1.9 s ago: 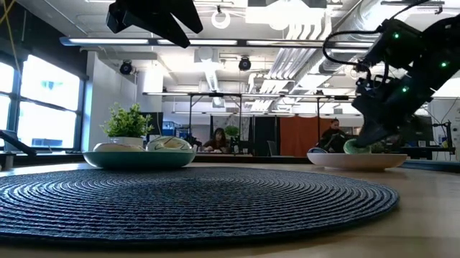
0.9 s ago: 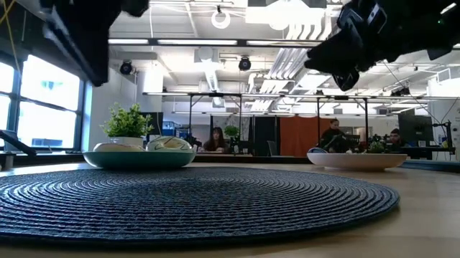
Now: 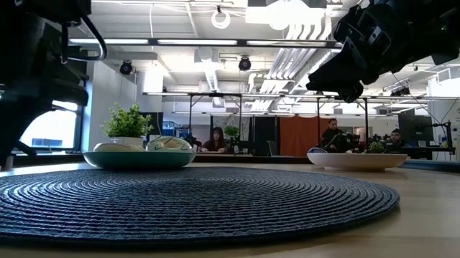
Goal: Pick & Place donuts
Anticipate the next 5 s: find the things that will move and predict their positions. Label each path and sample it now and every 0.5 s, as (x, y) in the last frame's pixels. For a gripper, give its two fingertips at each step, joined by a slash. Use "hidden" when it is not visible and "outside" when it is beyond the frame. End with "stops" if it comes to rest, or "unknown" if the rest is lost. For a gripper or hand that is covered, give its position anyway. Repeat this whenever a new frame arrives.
pale pink frosted donut: hidden hidden (129, 105) (240, 64) (329, 30) (333, 25) (334, 24) (335, 24) (340, 36) (329, 91) (344, 125)
robot's left gripper: outside outside (131, 91)/(131, 91) (285, 3)/(285, 3) (318, 19)/(318, 19) (323, 16)/(323, 16) (322, 18)/(322, 18) (322, 19)/(322, 19) (323, 18)/(323, 18) (302, 55)/(310, 41) (297, 62)/(306, 48)
robot's right gripper: (309, 80)/(307, 86) (309, 80)/(307, 86) (313, 60)/(306, 64) (340, 26)/(325, 29) (340, 19)/(325, 26) (344, 14)/(328, 22) (343, 7)/(327, 16) (349, 8)/(332, 17) (342, 13)/(338, 15) (327, 86)/(326, 86) (342, 117)/(342, 117)

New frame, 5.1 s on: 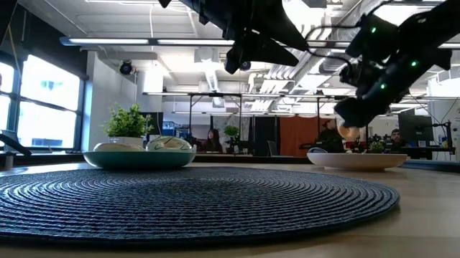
robot's left gripper: (297, 62)/(306, 48) (297, 62)/(306, 48) (261, 97)/(269, 87) (113, 130)/(123, 127) outside outside outside outside outside outside outside
robot's right gripper: (346, 125)/(346, 125) (351, 141)/(354, 138) (333, 136)/(337, 135) (301, 94)/(303, 97) (300, 90)/(302, 93) (300, 89)/(301, 93) (293, 68)/(294, 73) (293, 41)/(291, 46) outside/(310, 7) stops

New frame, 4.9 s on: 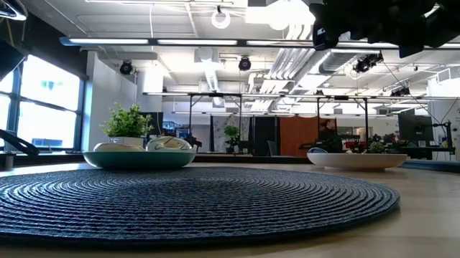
white frosted donut: hidden (219, 75) (302, 32) (346, 8) (349, 7) (350, 12) (347, 24) (332, 78) (331, 117) (339, 136) (334, 143)
round blue woven placemat: (185, 201) (244, 185) (272, 176) stops
teal plate: (139, 160) (148, 160) (152, 161) stops
robot's left gripper: outside (157, 111)/(157, 111) (329, 6)/(329, 5) outside outside (347, 4)/(347, 4) (337, 17)/(342, 12) (310, 37)/(327, 26) stops
robot's right gripper: outside/(310, 7) (342, 18)/(326, 20) outside outside/(342, 1) (361, 20)/(341, 23) (363, 4)/(342, 9) (351, 19)/(350, 19) (308, 98)/(308, 98) (332, 125)/(333, 125) (336, 135)/(338, 134) (333, 133)/(337, 131)

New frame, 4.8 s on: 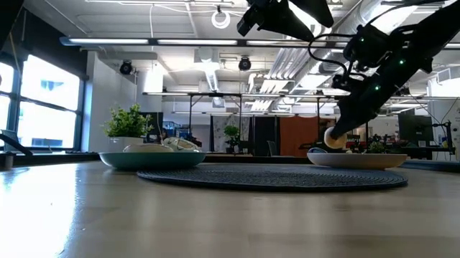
white frosted donut: (336, 138) (332, 151) stops
robot's left gripper: (312, 37)/(329, 25) (309, 40)/(327, 28) outside outside (121, 32)/(124, 22) (119, 72)/(117, 60) (117, 77)/(113, 67) (116, 84)/(114, 75) stops
robot's right gripper: (333, 137)/(336, 136) (334, 121)/(338, 120) (343, 25)/(343, 30) (376, 12)/(372, 20) (380, 6)/(375, 15) (366, 19)/(359, 28) (362, 38)/(354, 46) (361, 47)/(353, 54) stops

